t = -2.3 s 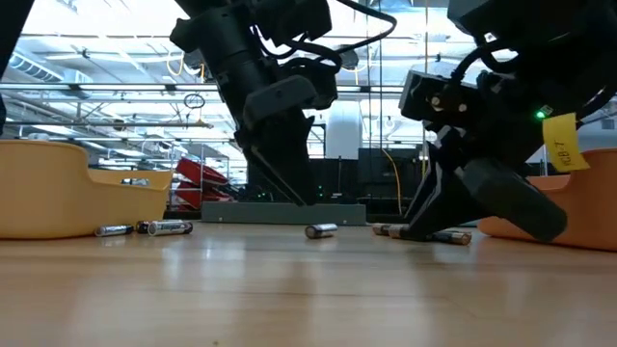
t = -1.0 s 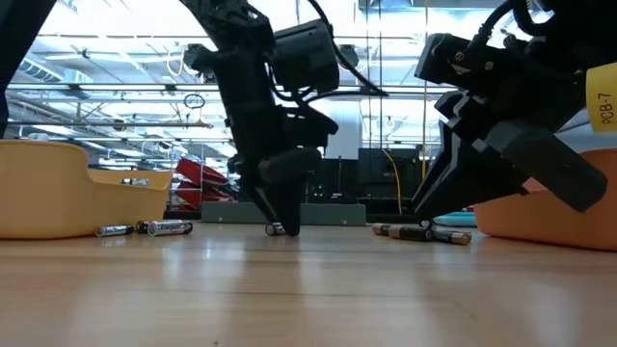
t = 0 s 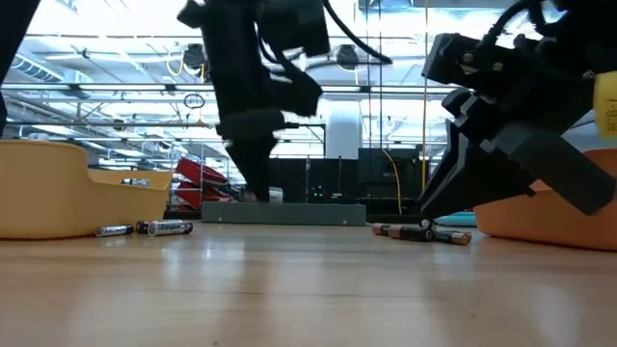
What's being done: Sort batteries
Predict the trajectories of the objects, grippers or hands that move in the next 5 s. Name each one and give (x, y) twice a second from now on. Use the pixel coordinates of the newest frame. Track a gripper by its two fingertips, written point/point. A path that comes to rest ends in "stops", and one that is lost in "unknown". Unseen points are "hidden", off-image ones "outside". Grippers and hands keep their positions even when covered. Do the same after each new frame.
silver and black battery: (263, 195) (198, 163) (138, 149) (102, 175) hidden hidden hidden hidden hidden hidden hidden
silver and black battery: (171, 228) (171, 228) (171, 228) (171, 228) (171, 228) (171, 228) (171, 228) (171, 228) (167, 228) (139, 211) (112, 194)
robot's left gripper: (261, 200)/(262, 202) (188, 171)/(188, 172) (133, 154)/(134, 153) (103, 176)/(105, 175) (173, 138)/(178, 132) (216, 153)/(217, 148) (195, 170)/(189, 163) (188, 209)/(181, 216) (166, 236)/(161, 243) (203, 210)/(202, 211) (152, 139)/(152, 138)
robot's right gripper: (426, 213)/(423, 204) (437, 226)/(434, 216) (423, 220)/(421, 211) (424, 221)/(422, 212) (421, 220)/(419, 211) (427, 224)/(424, 216) (437, 230)/(434, 220) (434, 220)/(432, 211) (435, 209)/(433, 200) (430, 208)/(429, 199) (400, 202)/(399, 193)

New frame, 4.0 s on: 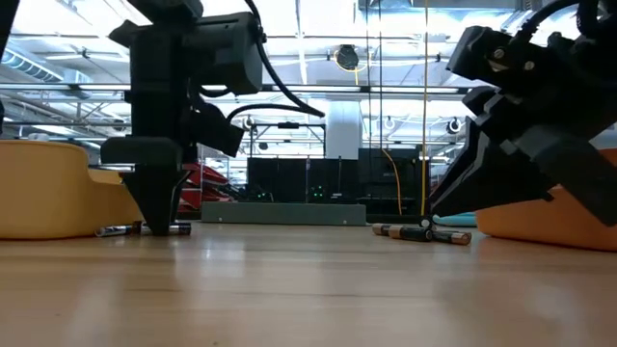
silver and black battery: (167, 228) (139, 211) (112, 194) (85, 176) hidden hidden hidden hidden hidden hidden hidden
robot's left gripper: (166, 236)/(161, 243) (203, 210)/(202, 211) (152, 139)/(152, 138) (83, 185)/(83, 185) (133, 156)/(135, 157) (240, 65)/(251, 59) (260, 38)/(271, 30) (260, 89)/(269, 86) (300, 78)/(304, 72) (265, 75)/(259, 70) (254, 78)/(248, 74)
robot's right gripper: (435, 209)/(433, 200) (430, 208)/(429, 199) (400, 202)/(399, 193) (386, 206)/(385, 198) (387, 203)/(386, 195) (341, 126)/(345, 125) (344, 103)/(344, 103) (326, 153)/(327, 152) (360, 184)/(363, 183) (389, 199)/(394, 199) (378, 204)/(385, 206)

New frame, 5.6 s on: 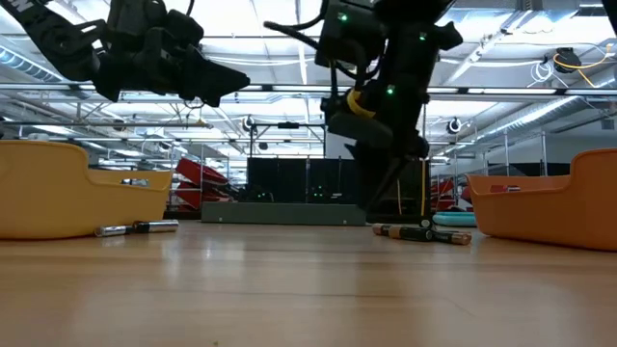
black and copper battery: (389, 230) (389, 230) (389, 230) (389, 193) (475, 167) hidden hidden hidden hidden hidden hidden
robot's left gripper: (249, 80)/(245, 76) (249, 80)/(245, 76) (250, 81)/(246, 77) (250, 82)/(246, 78) (250, 82)/(247, 78) (254, 83)/(254, 79) (254, 65)/(252, 62) stops
robot's right gripper: (362, 209)/(369, 207) (379, 226)/(386, 224) (387, 239)/(391, 239) (377, 218)/(378, 218) (466, 139)/(467, 139) (565, 192)/(562, 188) (399, 104)/(398, 108) (426, 191)/(413, 189) (439, 211)/(419, 207) (446, 236)/(424, 230) (443, 242)/(430, 239)

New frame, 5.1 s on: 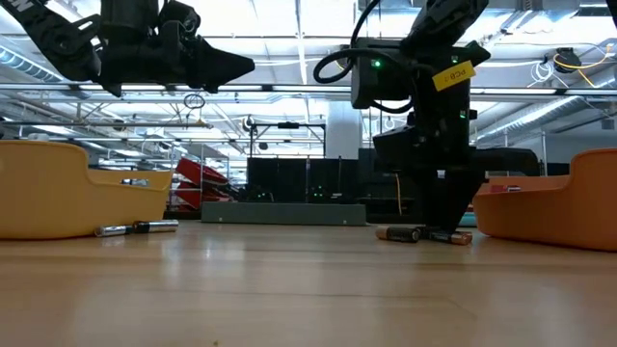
black and copper battery: (397, 234) (398, 234) (399, 234) (404, 234) (410, 234) (415, 233) stops
black and copper battery: (429, 231) (440, 180) (450, 128) hidden hidden hidden hidden hidden hidden hidden hidden
thin black and copper battery: hidden hidden (374, 232) (374, 232) (374, 232) (374, 232) (374, 232) (374, 232) (374, 232) (413, 213) (478, 182)
robot's left gripper: (255, 64)/(253, 61) (255, 70)/(255, 67) (254, 66)/(256, 62) (260, 78)/(260, 69) (260, 79)/(260, 70) (260, 77)/(261, 68) (261, 71)/(260, 61) (261, 71)/(260, 61) (261, 72)/(260, 61) (260, 73)/(260, 64) (259, 82)/(258, 73)
robot's right gripper: (440, 242)/(431, 240) (417, 215)/(415, 214) (453, 137)/(452, 137) (603, 198)/(598, 198) (542, 151)/(536, 154) (400, 173)/(400, 174) (380, 217)/(372, 212) (382, 219)/(369, 213) (383, 236)/(364, 227) (375, 244)/(373, 243) (403, 143)/(403, 143)

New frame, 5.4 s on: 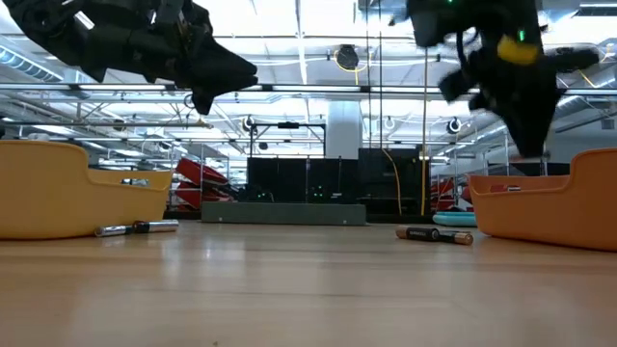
black and copper battery: (417, 233) (417, 233) (417, 233) (417, 233) (426, 233) (431, 232) hidden hidden hidden hidden hidden
thin black and copper battery: (453, 237) (453, 237) (453, 237) (453, 237) (480, 237) (500, 237) (510, 238) (509, 238) (502, 238) (494, 237) (488, 237)
thin black and copper battery: (451, 235) (451, 235) (451, 235) (451, 235) (449, 235) (446, 233) (441, 230) (438, 228) (437, 228) (436, 227) (440, 224)
robot's left gripper: (258, 79)/(257, 69) (257, 76)/(256, 65) (245, 85)/(241, 70) (235, 108)/(231, 94) stops
robot's right gripper: (532, 156)/(531, 156) (535, 164)/(525, 164) (412, 191)/(414, 193) (398, 218)/(403, 218) (413, 242)/(414, 241) (390, 221)/(390, 221) (508, 149)/(506, 148) (476, 135)/(476, 134) (437, 192)/(439, 191) (430, 215)/(432, 212) (432, 239)/(432, 237)

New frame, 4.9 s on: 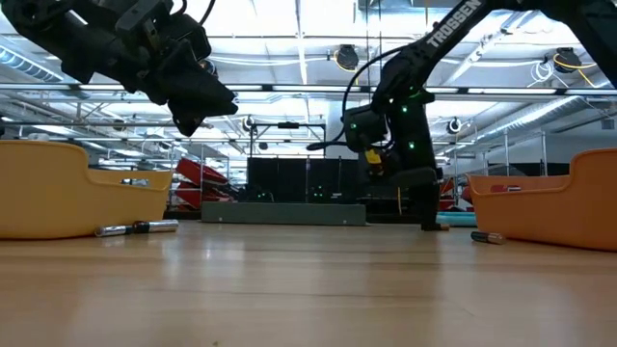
silver and black battery: (156, 227) (156, 227) (156, 227) (156, 227) (156, 227) (156, 227) (154, 227) (150, 226) (148, 226) (139, 225) (130, 225)
thin black and copper battery: (435, 227) (460, 214) (484, 201) (509, 189) hidden hidden hidden hidden hidden hidden hidden
robot's left gripper: (237, 109)/(233, 97) (237, 109)/(233, 97) (235, 109)/(231, 96) (247, 85)/(245, 74) (252, 109)/(256, 103) (190, 194)/(190, 195) (167, 229)/(162, 233) (158, 208)/(149, 212) (163, 204)/(142, 212) (163, 213)/(140, 220) (153, 212)/(129, 219)
robot's right gripper: (432, 237)/(433, 233) (426, 235)/(426, 235) (415, 136)/(415, 136) (512, 186)/(512, 186) (453, 147)/(453, 148) (400, 101)/(402, 102) (399, 101)/(402, 101) (399, 101)/(402, 102) (394, 131)/(396, 131) (389, 126)/(391, 125) (390, 128)/(392, 127)

